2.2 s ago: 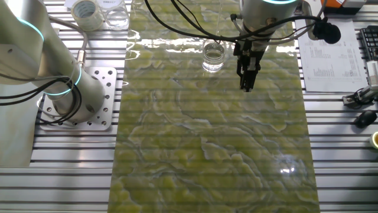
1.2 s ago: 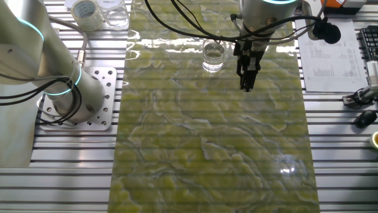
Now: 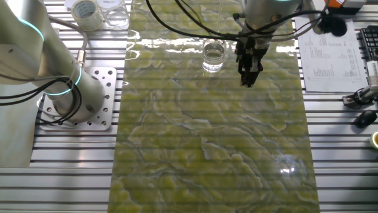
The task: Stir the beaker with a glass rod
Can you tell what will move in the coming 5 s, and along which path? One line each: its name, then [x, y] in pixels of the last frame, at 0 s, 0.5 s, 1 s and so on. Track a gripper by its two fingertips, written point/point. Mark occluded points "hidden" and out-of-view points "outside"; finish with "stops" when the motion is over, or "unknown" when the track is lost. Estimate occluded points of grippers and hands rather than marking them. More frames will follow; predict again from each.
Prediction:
black robot gripper: [248, 87]/[244, 84] [247, 78]/[241, 77] [247, 69]/[241, 70] [248, 59]/[243, 60] [248, 47]/[244, 46] [247, 35]/[244, 35] [245, 29]/[242, 28] stops

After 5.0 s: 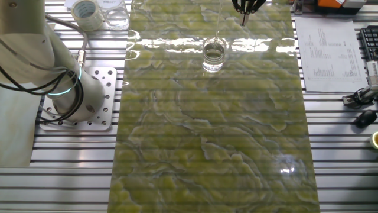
black robot gripper: [245, 26]/[242, 26] [245, 17]/[242, 17] [246, 9]/[243, 8] [247, 6]/[244, 5] [248, 4]/[245, 4] [249, 2]/[246, 2] outside outside outside outside outside

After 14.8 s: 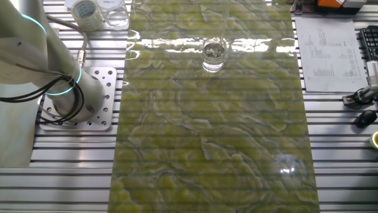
clear glass rod: [225, 23] [224, 23] [223, 23] [220, 24] [219, 24] [217, 24] [215, 24] [218, 24] [218, 24] [214, 24] [214, 24]

